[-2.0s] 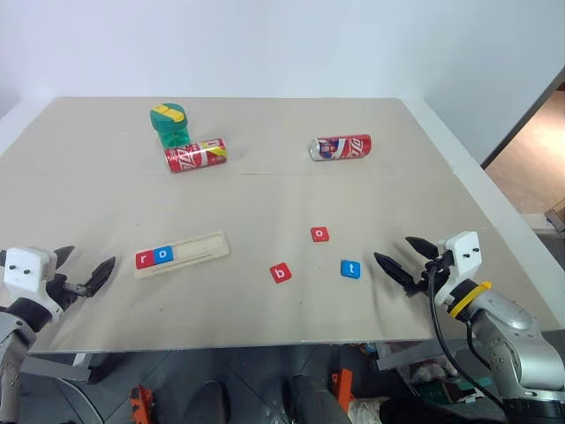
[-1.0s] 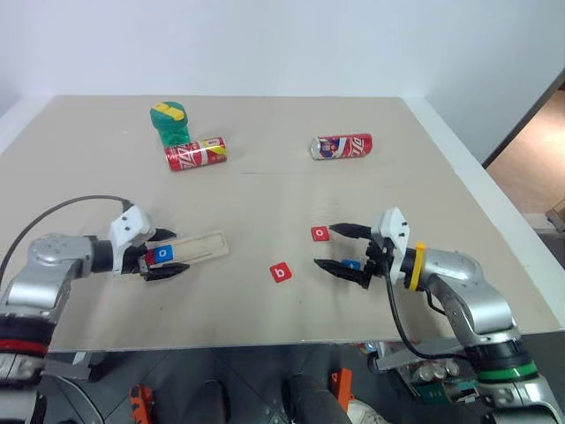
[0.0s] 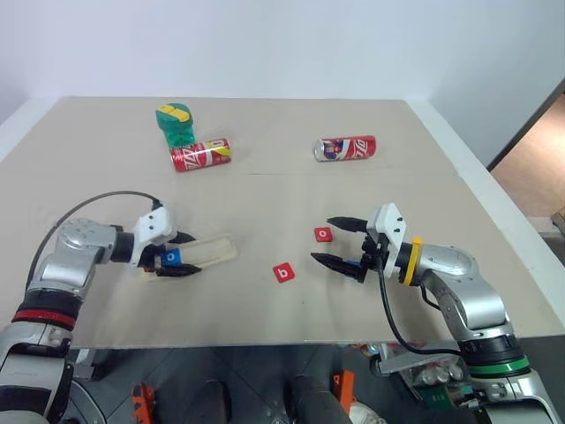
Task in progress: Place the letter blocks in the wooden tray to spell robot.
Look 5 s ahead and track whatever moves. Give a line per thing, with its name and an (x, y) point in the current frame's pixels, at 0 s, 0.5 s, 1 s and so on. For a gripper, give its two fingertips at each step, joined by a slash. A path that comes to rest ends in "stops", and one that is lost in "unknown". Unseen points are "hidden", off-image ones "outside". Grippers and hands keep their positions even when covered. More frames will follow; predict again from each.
wooden tray: (190, 256) (219, 268) (238, 270) (250, 271) stops
red letter r block: (153, 260) (182, 267) (202, 267) (214, 268) stops
blue letter o block: (171, 257) (200, 266) (220, 266) (231, 267) stops
red letter b block: (283, 272) (292, 272) (300, 271) (305, 271) (296, 270) (272, 268) (255, 268) (248, 266) stops
left gripper: (196, 239)/(202, 269) (226, 247)/(229, 281) (245, 245)/(249, 280) (253, 240)/(263, 275) (232, 252)/(253, 284) (213, 259)/(241, 287) (200, 261)/(233, 285) (201, 261)/(234, 285) (208, 266)/(241, 291) (211, 265)/(243, 291) (220, 262)/(251, 292)
right gripper: (327, 221)/(310, 254) (325, 228)/(312, 262) (320, 236)/(311, 272) (312, 246)/(304, 281) (294, 255)/(287, 281) (266, 256)/(262, 278) (248, 257)/(246, 276) (241, 256)/(238, 275) (237, 257)/(234, 276) (238, 254)/(236, 276) (263, 205)/(248, 238)

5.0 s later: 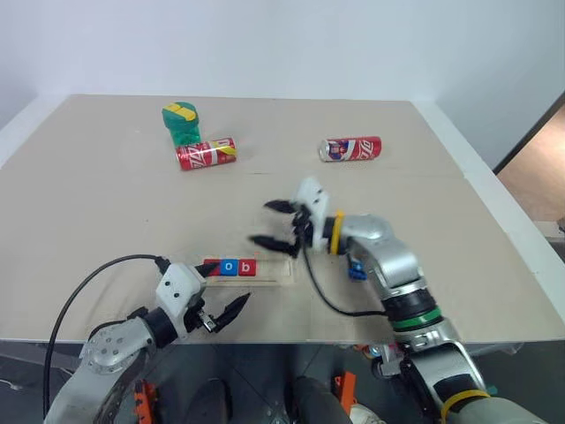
red letter o block: hidden (322, 235) (323, 236) (317, 248) (315, 264) (315, 266) (316, 265) (317, 265) (311, 275) (270, 254) (265, 265)
left gripper: (220, 262)/(251, 292) (246, 270)/(266, 313) (248, 268)/(268, 310) (249, 272)/(268, 316) (249, 272)/(267, 316) (255, 262)/(273, 302) (248, 251)/(271, 288) (246, 248)/(272, 284) (246, 249)/(272, 285) (217, 254)/(245, 281) (221, 254)/(250, 281)
right gripper: (263, 205)/(248, 238) (335, 208)/(310, 225) (319, 224)/(305, 235) (311, 234)/(303, 249) (315, 242)/(299, 260) (319, 233)/(312, 267) (312, 243)/(309, 278) (311, 253)/(301, 285) (310, 265)/(303, 283) (267, 245)/(263, 264) (262, 255)/(259, 275)

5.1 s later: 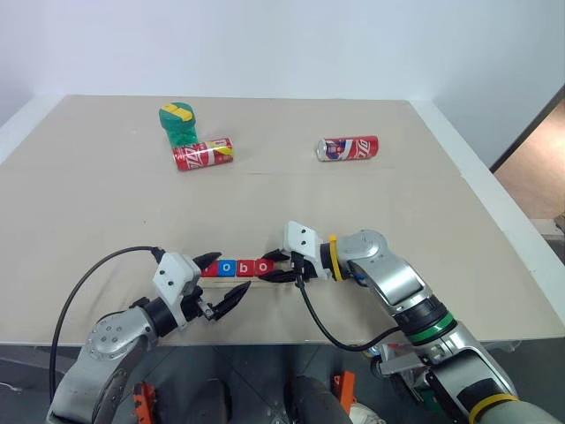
blue letter t block: (356, 271) (356, 271) (356, 271) (356, 271) (349, 265) (321, 250) (304, 254) (303, 254) (303, 255) (305, 255) (290, 257)
left gripper: (222, 254)/(251, 281) (222, 254)/(251, 281) (229, 261)/(255, 293) (256, 285)/(267, 335) (254, 283)/(264, 331) (251, 284)/(262, 332) (249, 279)/(262, 325) (247, 251)/(268, 288) (241, 252)/(265, 286) (244, 258)/(268, 291) (234, 257)/(259, 290)
right gripper: (261, 257)/(258, 277) (257, 256)/(254, 278) (275, 244)/(267, 276) (357, 234)/(328, 247) (355, 261)/(331, 266) (330, 247)/(312, 254) (308, 245)/(290, 257) (305, 235)/(298, 269) (299, 240)/(294, 271) (303, 246)/(291, 268) (290, 248)/(284, 266)

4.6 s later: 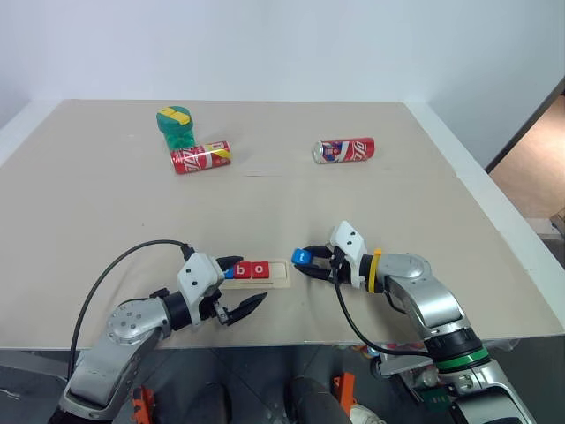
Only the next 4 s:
blue letter t block: (302, 257) (287, 257) (279, 263) (278, 268) stops
left gripper: (244, 258)/(267, 292) (231, 257)/(257, 289) (224, 256)/(251, 286) (225, 256)/(253, 286) (227, 257)/(254, 288) (225, 259)/(252, 290) (221, 260)/(247, 291) (220, 261)/(246, 293) (223, 263)/(250, 296)
right gripper: (302, 249)/(294, 266) (287, 248)/(281, 266) (279, 253)/(275, 272) (277, 258)/(273, 277) (274, 260)/(271, 280) (277, 265)/(274, 283) (281, 271)/(278, 284) (279, 273)/(276, 282) (269, 269)/(267, 275)

